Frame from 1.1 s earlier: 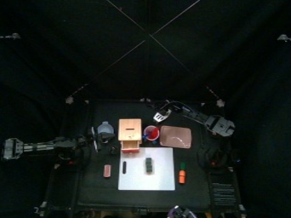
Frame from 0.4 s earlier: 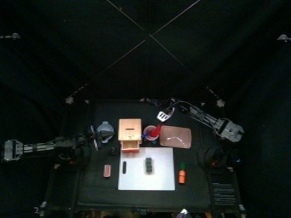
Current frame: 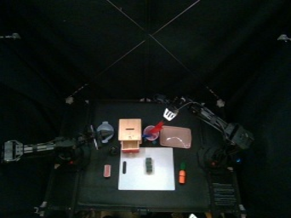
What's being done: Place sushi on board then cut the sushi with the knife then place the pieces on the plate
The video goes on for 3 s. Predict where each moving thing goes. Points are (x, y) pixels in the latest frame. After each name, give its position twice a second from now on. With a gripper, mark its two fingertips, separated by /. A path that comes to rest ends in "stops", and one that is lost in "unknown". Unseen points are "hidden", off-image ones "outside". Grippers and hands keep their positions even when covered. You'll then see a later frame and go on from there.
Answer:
red plastic knife: (156, 128) (159, 124) (155, 136) (152, 144) (151, 148) (150, 149) (150, 150)
robot's left gripper: (111, 132)/(111, 132) (111, 132)/(111, 132) (112, 133)/(112, 133) (117, 139)/(117, 139) (125, 151)/(124, 156) (132, 149)/(131, 160) (130, 142)/(130, 153)
robot's right gripper: (163, 122)/(165, 119) (166, 122)/(168, 119) (165, 136)/(166, 132) (163, 148)/(164, 143) (162, 151)/(162, 146) (161, 152)/(162, 147) (161, 153)/(161, 149)

